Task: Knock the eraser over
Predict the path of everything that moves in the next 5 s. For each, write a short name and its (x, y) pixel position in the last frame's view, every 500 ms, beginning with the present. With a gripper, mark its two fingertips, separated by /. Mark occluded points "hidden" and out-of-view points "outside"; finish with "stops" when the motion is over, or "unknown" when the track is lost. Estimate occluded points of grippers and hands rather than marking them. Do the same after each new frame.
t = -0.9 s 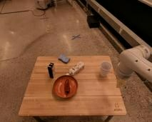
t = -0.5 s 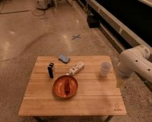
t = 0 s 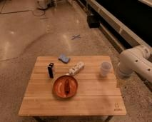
black and white eraser: (51, 70) (51, 70) (51, 70) (51, 70) (51, 70) (51, 70) (51, 70) (51, 70) (51, 70) (49, 71) (46, 71)
robot's right gripper: (117, 87)/(113, 73) (117, 87)/(113, 73) (117, 87)/(113, 73) (110, 86)/(106, 72) (93, 85)/(87, 72) (80, 81)/(74, 70) (73, 78)/(66, 68) (66, 79)/(58, 69) (59, 78)/(50, 70) (55, 76)/(46, 68) (51, 75)/(42, 67)

